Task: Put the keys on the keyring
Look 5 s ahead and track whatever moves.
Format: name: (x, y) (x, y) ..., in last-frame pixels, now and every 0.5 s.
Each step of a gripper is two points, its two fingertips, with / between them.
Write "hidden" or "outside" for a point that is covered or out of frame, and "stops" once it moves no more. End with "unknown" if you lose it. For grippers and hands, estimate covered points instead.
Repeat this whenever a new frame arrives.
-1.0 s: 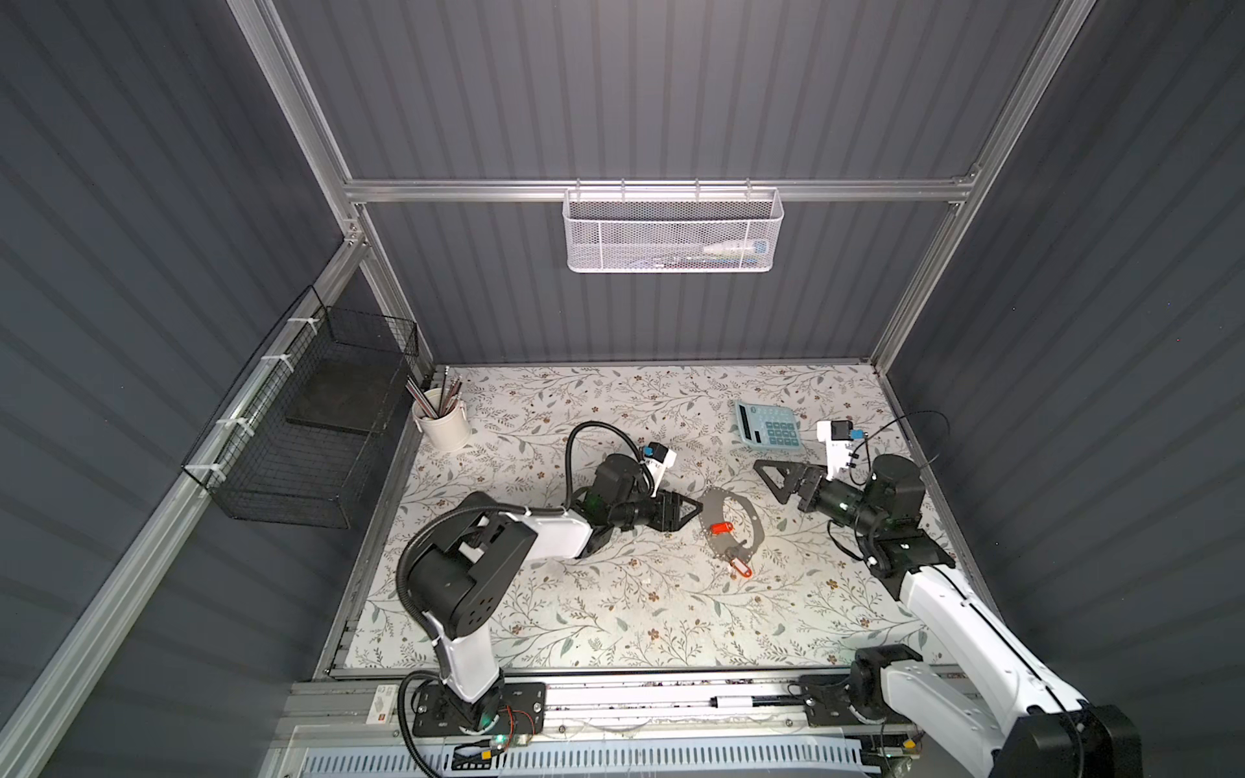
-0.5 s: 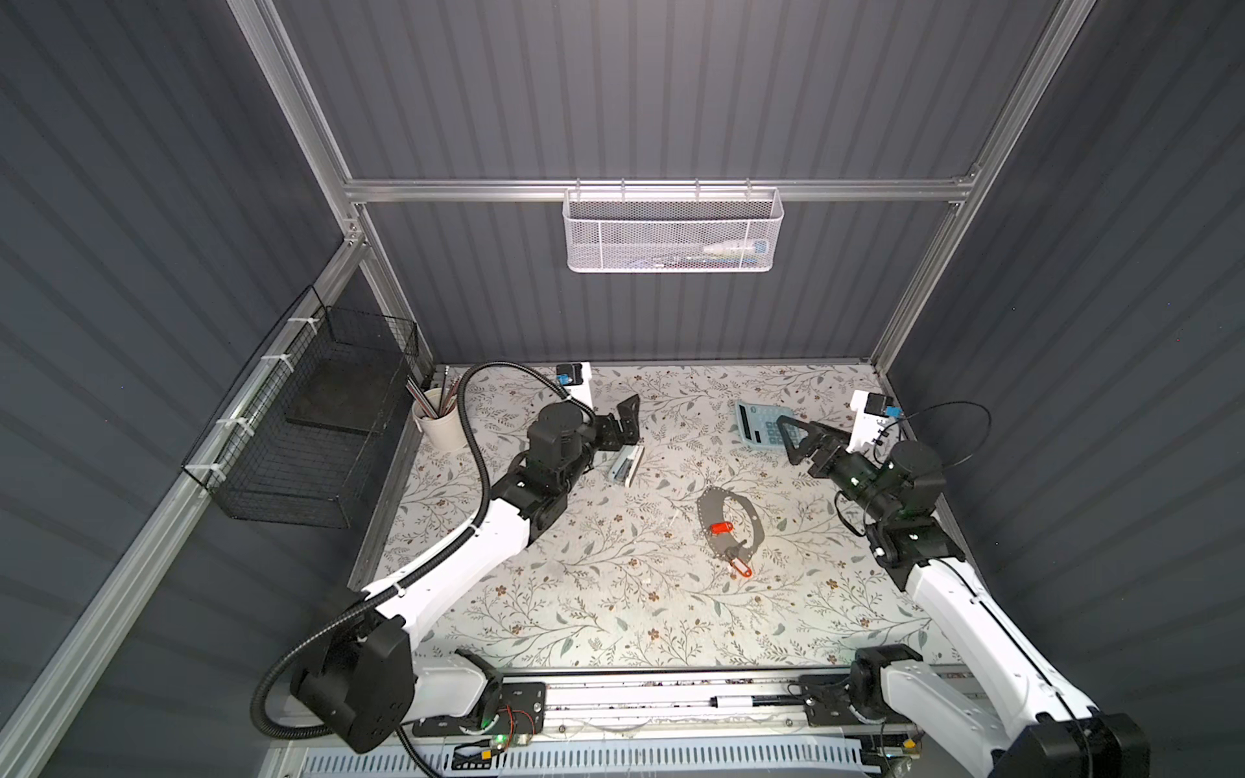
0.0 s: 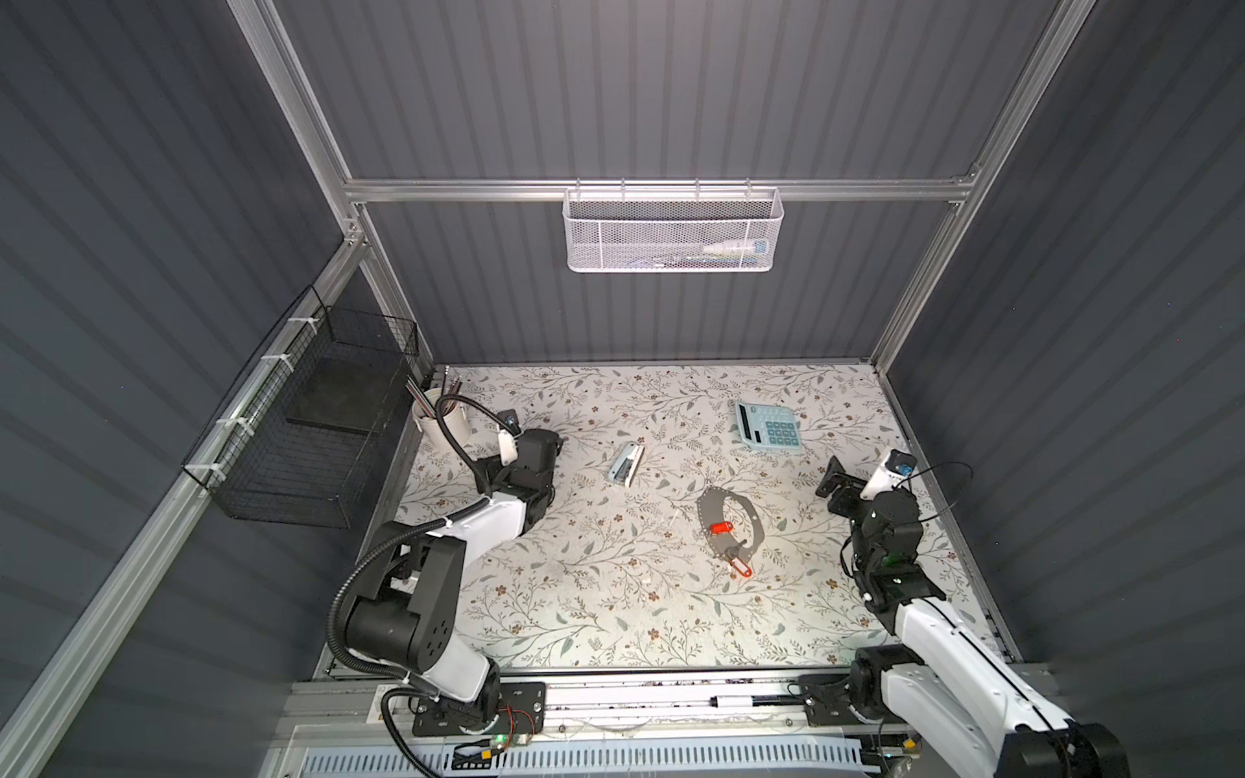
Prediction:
robot's left gripper: (480, 461)/(526, 449) (475, 457)/(522, 449) (470, 484)/(517, 476) stops

